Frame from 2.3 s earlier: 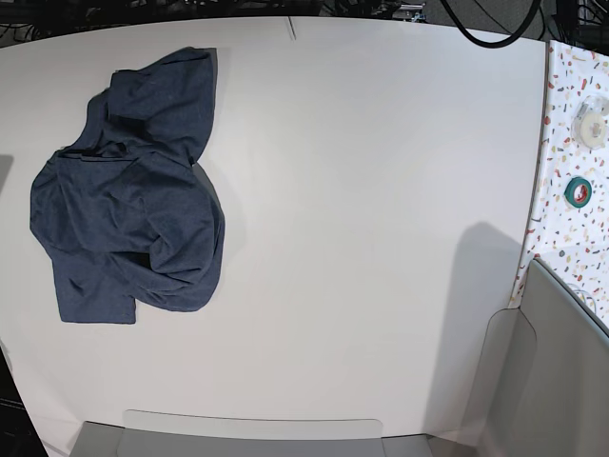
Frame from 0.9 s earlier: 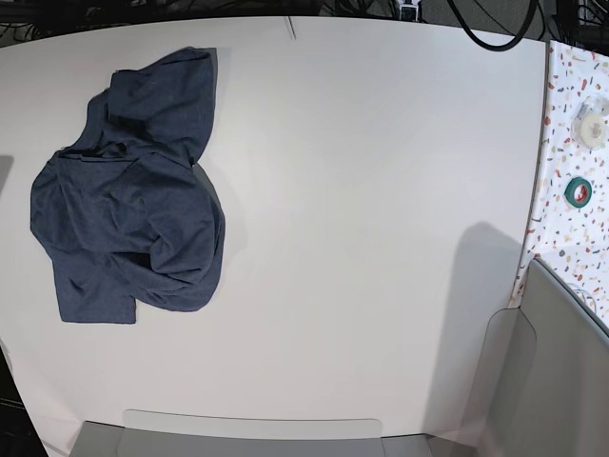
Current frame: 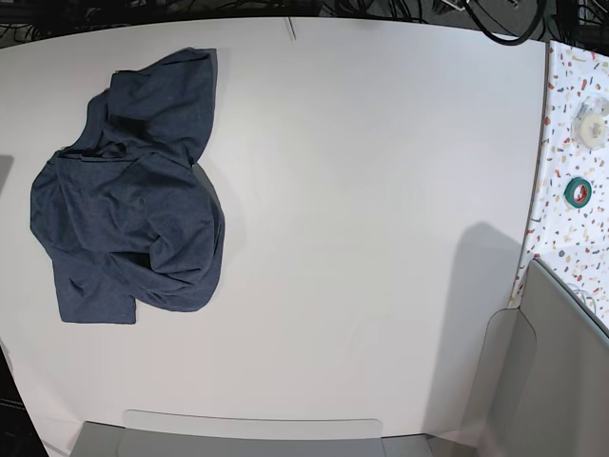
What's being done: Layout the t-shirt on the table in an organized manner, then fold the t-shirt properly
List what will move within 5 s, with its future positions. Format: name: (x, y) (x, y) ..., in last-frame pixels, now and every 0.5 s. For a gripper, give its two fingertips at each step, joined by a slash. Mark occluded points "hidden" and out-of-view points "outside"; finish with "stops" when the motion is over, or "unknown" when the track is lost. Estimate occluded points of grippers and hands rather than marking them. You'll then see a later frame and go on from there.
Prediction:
navy blue t-shirt: (135, 193) (135, 193) (135, 193) (135, 193) (135, 193) (135, 193) (136, 193) (136, 193) (136, 194) (136, 216) (145, 230)
robot's left gripper: outside (439, 83)/(439, 82) (310, 122)/(304, 115) (192, 104)/(186, 88) (181, 106)/(173, 92) (197, 101)/(190, 86) (199, 94)/(192, 80) (183, 110)/(176, 96) (134, 99)/(127, 87) (173, 126)/(165, 117) (249, 173)/(240, 163)
robot's right gripper: outside (20, 62)/(20, 62) outside (2, 113)/outside (27, 166)/(25, 154) (54, 184)/(54, 172) (57, 183)/(56, 178) (64, 176)/(64, 176) (63, 173)/(63, 172) (63, 173)/(63, 172) (72, 175)/(72, 174)

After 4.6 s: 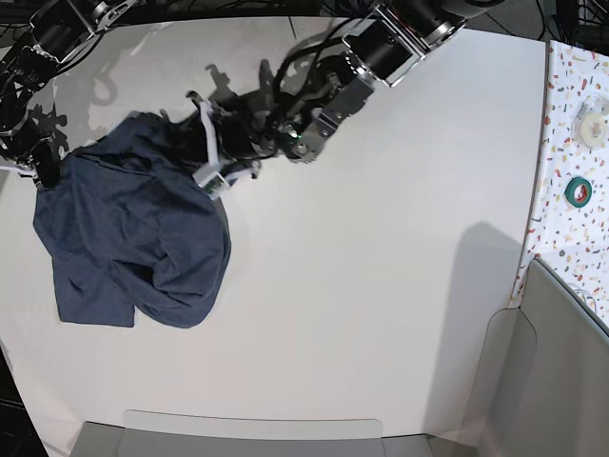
navy blue t-shirt: (136, 221) (145, 230) stops
robot's left gripper: (196, 146)/(188, 138) (251, 169)/(241, 159) (186, 124)/(176, 103) (160, 132)/(153, 109) (141, 146)/(136, 123) (157, 155)/(153, 135) (162, 167)/(158, 146) (165, 171)/(163, 151) (162, 161)/(161, 142) (146, 146)/(148, 128) (155, 150)/(157, 131)

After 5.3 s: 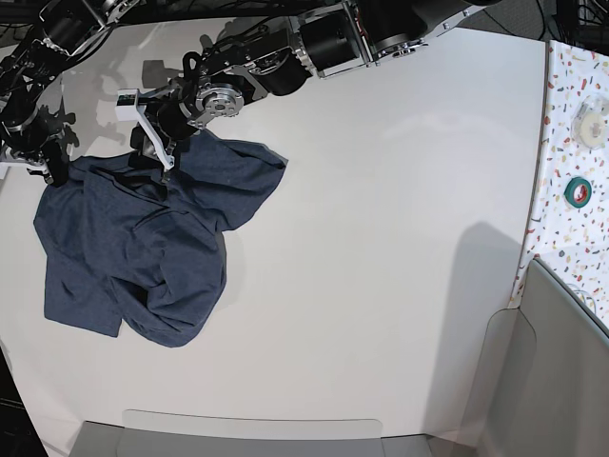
navy blue t-shirt: (147, 228) (147, 228) (156, 235) (172, 256) (172, 324) (294, 388) (401, 411) (402, 376) (380, 339) (377, 330) (371, 323)
robot's left gripper: (161, 150)/(163, 132) (166, 152)/(168, 136) (192, 148)/(192, 147) (209, 222)/(208, 221) (242, 346)/(241, 344) outside outside outside (405, 338)/(382, 328) (358, 262)/(339, 255) (329, 307)/(310, 296)
robot's right gripper: (74, 167)/(74, 166) (74, 167)/(73, 166) (74, 171)/(74, 170) (99, 229)/(98, 229) (97, 340)/(96, 339) outside outside outside outside (256, 417)/(255, 417) (240, 392)/(239, 392)

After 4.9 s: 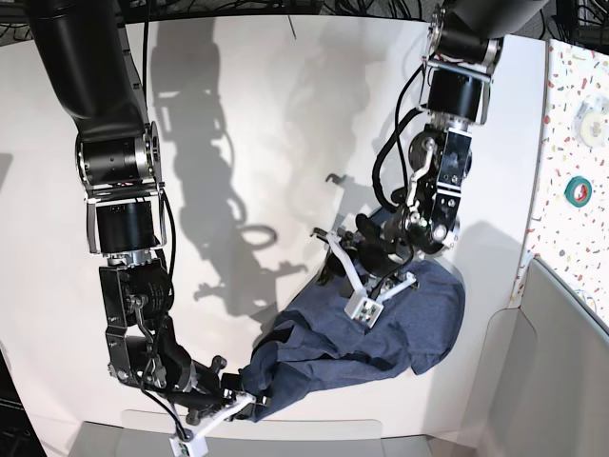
navy blue t-shirt: (375, 324) (360, 317) (344, 308) (343, 308) (342, 308) (342, 308) (341, 308) (341, 312) (363, 334) (425, 382) (470, 375)
robot's left gripper: (334, 291)/(315, 281) (310, 307)/(295, 291) (293, 299)/(291, 278) (283, 327)/(286, 305) (289, 328)/(295, 307) (294, 325)/(302, 304) (294, 312)/(295, 309) (326, 358)/(326, 357) (433, 359)/(432, 358) (570, 452)/(569, 452) outside
robot's right gripper: (253, 400)/(252, 400) (210, 330)/(209, 330) (170, 284)/(169, 283) (168, 279)/(167, 278) (169, 275)/(168, 274) (169, 270)/(168, 269) (169, 270)/(168, 269) (170, 302)/(169, 302) (266, 412)/(265, 412) outside outside

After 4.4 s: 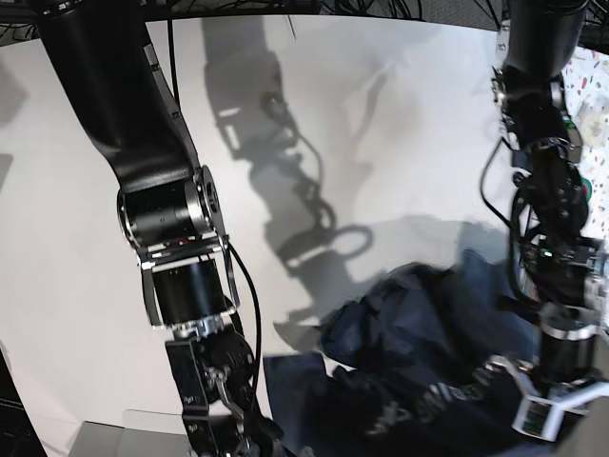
navy blue t-shirt: (419, 383) (464, 376) (510, 369) (515, 328) (503, 304) (517, 295) (514, 295) stops
robot's left gripper: (547, 442)/(545, 442) outside outside outside outside outside outside stops
robot's right gripper: outside outside outside outside outside (449, 384)/(439, 384) (487, 341)/(466, 344) (494, 322)/(476, 323) (495, 301)/(477, 329) (475, 319)/(457, 344) (490, 340)/(465, 360)

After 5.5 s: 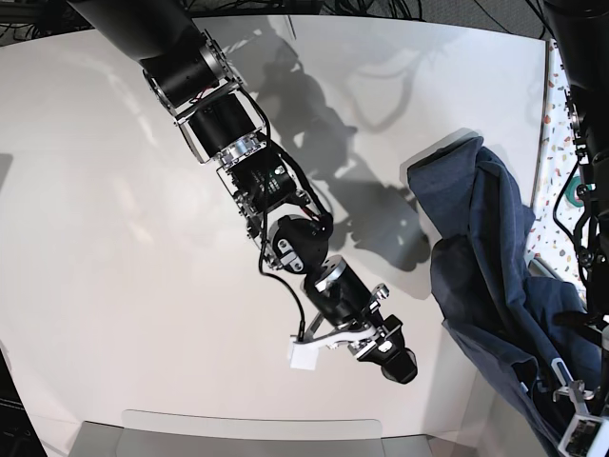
navy blue t-shirt: (512, 295) (508, 294) (505, 291) (505, 291) (504, 291) stops
robot's right gripper: (413, 370)/(402, 357) (460, 358)/(446, 349) (453, 369)/(439, 359) (379, 399)/(371, 385) (405, 377)/(380, 378) (471, 315)/(451, 339) (468, 333)/(449, 357) (455, 357)/(435, 379) (447, 335)/(428, 356) (430, 371)/(430, 371) (449, 371)/(445, 374)

